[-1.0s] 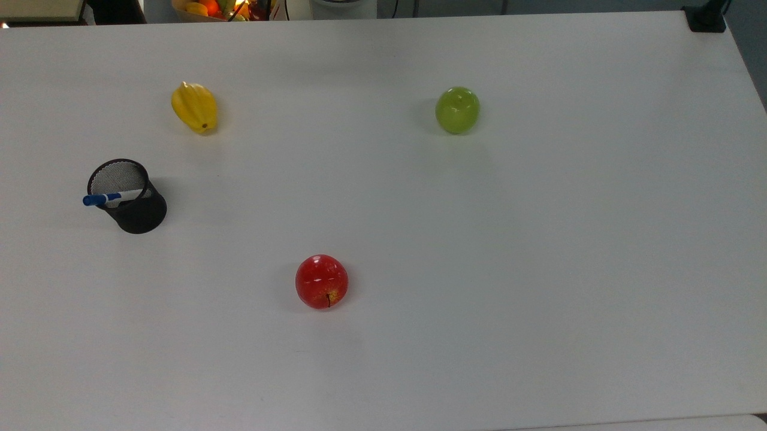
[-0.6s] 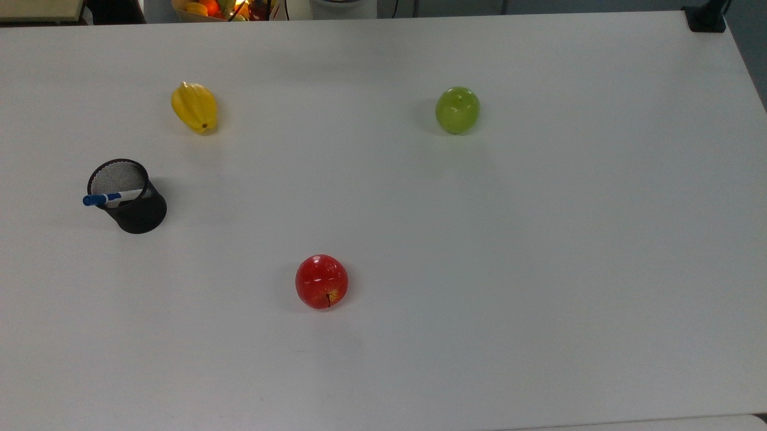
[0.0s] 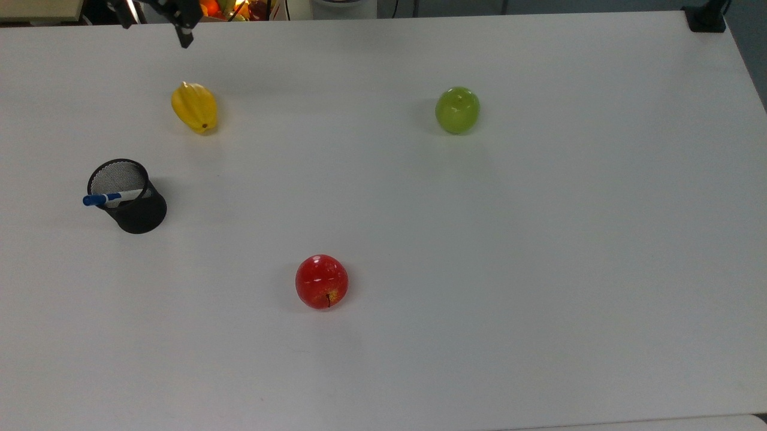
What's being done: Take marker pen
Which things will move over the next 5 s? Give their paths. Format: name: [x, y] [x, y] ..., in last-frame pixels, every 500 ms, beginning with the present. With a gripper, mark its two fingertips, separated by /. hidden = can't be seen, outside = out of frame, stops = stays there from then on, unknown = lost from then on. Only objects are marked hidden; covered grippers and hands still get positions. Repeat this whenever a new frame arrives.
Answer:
blue and white marker pen: [116, 196] [116, 196] [116, 196] [116, 196] [116, 196] [116, 196] [116, 196] [115, 195] [114, 195] [104, 194] [69, 165]
gripper: [134, 25]/[189, 43] [70, 66]/[119, 88] [35, 128]/[80, 153] [47, 155]/[91, 180] [53, 168]/[93, 191] [65, 175]/[101, 197] [75, 186]/[104, 204] [82, 193]/[99, 204] [86, 197]/[94, 202] [76, 195]/[84, 200] [29, 158]/[37, 163]

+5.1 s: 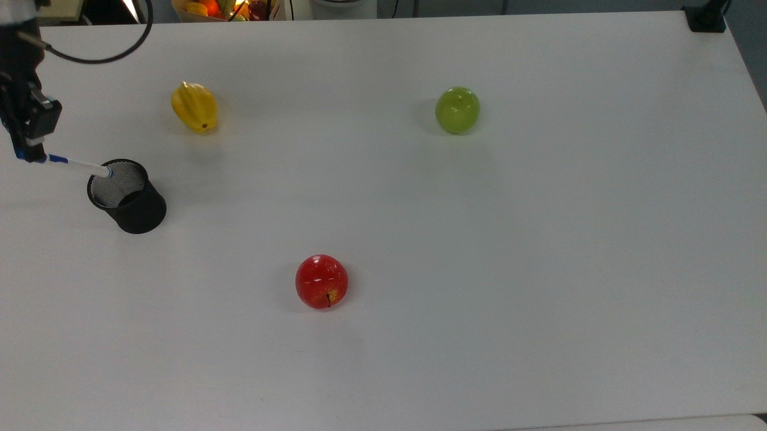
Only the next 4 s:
blue and white marker pen: [65, 162] [126, 116] [224, 90] [285, 81] [311, 94] [324, 112] [328, 125] stops
gripper: [24, 151]/[32, 157] [86, 112]/[94, 116] [202, 81]/[212, 83] [273, 89]/[283, 90] [305, 116]/[315, 117] [316, 127]/[329, 128] [316, 132]/[338, 133] [256, 104]/[311, 111] [228, 24]/[286, 34]

